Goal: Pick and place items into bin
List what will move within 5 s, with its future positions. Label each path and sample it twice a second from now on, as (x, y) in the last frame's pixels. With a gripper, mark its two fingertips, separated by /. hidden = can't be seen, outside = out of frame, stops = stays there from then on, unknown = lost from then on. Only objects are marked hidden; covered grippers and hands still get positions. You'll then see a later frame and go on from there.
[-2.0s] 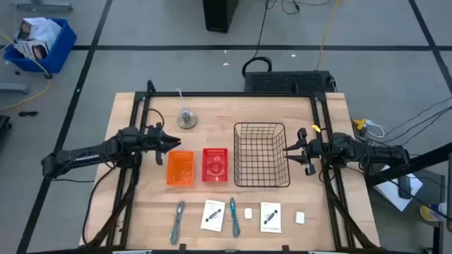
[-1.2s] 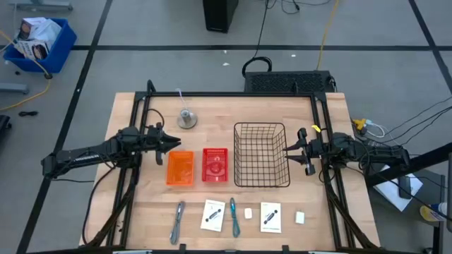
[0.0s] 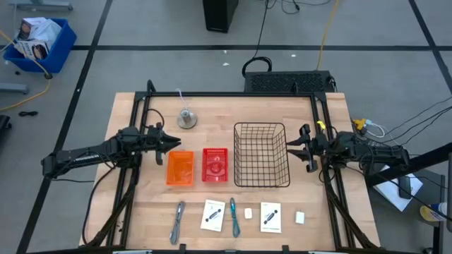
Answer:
robot's left gripper: (181, 140)/(181, 143) (181, 140)/(181, 143) (180, 138)/(180, 140) (180, 134)/(180, 137) (178, 129)/(179, 132) (179, 129)/(179, 132) (179, 131)/(180, 133) (179, 130)/(179, 133) (179, 132)/(180, 134) (179, 132)/(180, 134) (181, 138)/(180, 140)
robot's right gripper: (285, 152)/(284, 147) (290, 160)/(287, 155) (287, 158)/(285, 154) (286, 166)/(283, 161) (278, 181)/(276, 175) (259, 206)/(256, 200) (237, 217)/(234, 211) (231, 214)/(230, 207) (233, 227)/(232, 220) (236, 234)/(236, 228) (236, 227)/(236, 220)

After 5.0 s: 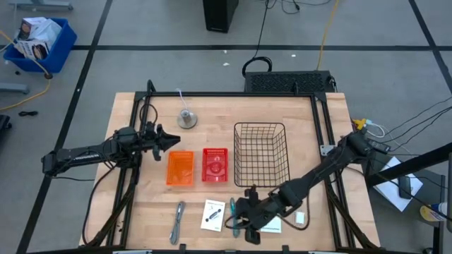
robot's right gripper: (236, 227)/(236, 220) (231, 229)/(232, 223) (230, 219)/(231, 214) (233, 218)/(235, 212) (229, 218)/(231, 213) (226, 212)/(228, 207) (233, 209)/(236, 204) (232, 211)/(236, 207) (234, 210)/(235, 208) (231, 208)/(231, 208) (229, 208)/(229, 208)

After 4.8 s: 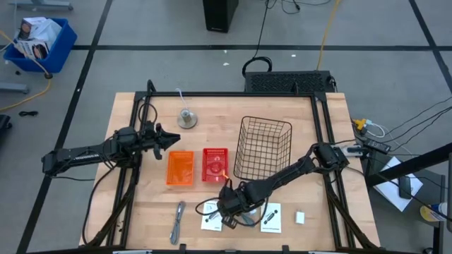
teal bundled cable: (239, 216) (233, 216) (220, 204) (206, 194) (196, 183) (187, 171) (178, 159) (176, 156) (174, 154) (174, 154) (177, 157)
robot's left gripper: (180, 136)/(180, 138) (180, 136)/(180, 138) (180, 145)/(179, 147) (171, 165)/(169, 169) (172, 168)/(170, 172) (178, 162)/(172, 174) (181, 156)/(176, 170) (181, 155)/(176, 168) (184, 152)/(181, 162) (182, 158)/(182, 159) (184, 161)/(184, 162)
robot's right gripper: (231, 208)/(231, 208) (223, 211)/(223, 211) (211, 198)/(211, 198) (200, 191)/(200, 191) (188, 181)/(188, 181) (180, 169)/(180, 169) (175, 156)/(175, 156) (172, 151)/(172, 151) (171, 149)/(171, 149) (172, 150)/(172, 150) (178, 157)/(178, 152)

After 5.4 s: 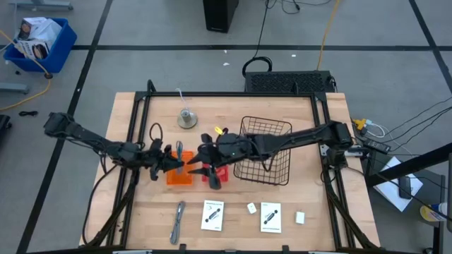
teal bundled cable: (179, 157) (182, 162) (182, 164) (183, 170) (182, 180) stops
robot's left gripper: (184, 164)/(184, 165) (185, 168)/(185, 169) (184, 172)/(184, 173) (184, 169)/(184, 174) (185, 168)/(184, 173) (182, 174)/(178, 180) (180, 178)/(176, 184) (191, 196)/(187, 205) (191, 202)/(190, 210) (189, 203)/(191, 211) (177, 211)/(183, 215)
robot's right gripper: (189, 172)/(188, 165) (197, 182)/(195, 174) (199, 189)/(197, 181) (200, 192)/(198, 185) (202, 195)/(200, 188) (207, 196)/(205, 189) (218, 198)/(217, 191) (225, 214)/(222, 207) (234, 223)/(232, 216) (240, 222)/(237, 215) (256, 217)/(252, 210)

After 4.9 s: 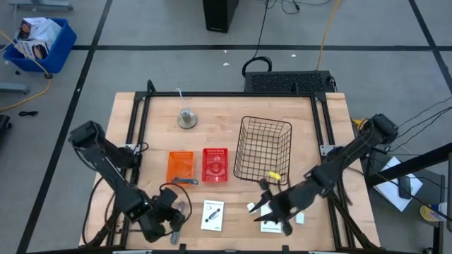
gray bundled cable: (177, 222) (177, 222) (177, 222) (177, 222) (174, 222) (176, 216) (182, 188) (180, 167) stops
robot's left gripper: (178, 212)/(184, 217) (178, 212)/(186, 216) (177, 203)/(184, 206) (176, 208)/(183, 212) (178, 210)/(180, 210) (183, 202)/(184, 203) (187, 173)/(189, 174) (180, 155)/(182, 156) (177, 150)/(180, 151) (177, 150)/(180, 151) (174, 156)/(177, 158)
robot's right gripper: (253, 221)/(250, 213) (263, 212)/(259, 204) stops

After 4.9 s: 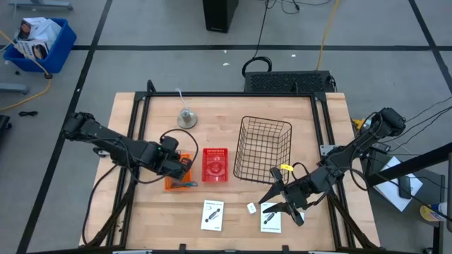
robot's left gripper: (174, 156)/(177, 157) (171, 158)/(178, 161) (180, 162)/(188, 166) (206, 178)/(210, 185) stops
robot's right gripper: (263, 212)/(259, 204) (263, 212)/(259, 204) (263, 212)/(259, 204) (263, 212)/(259, 204) (256, 207)/(254, 199) (259, 205)/(258, 197) (255, 214)/(254, 207) (251, 212)/(251, 205) stops

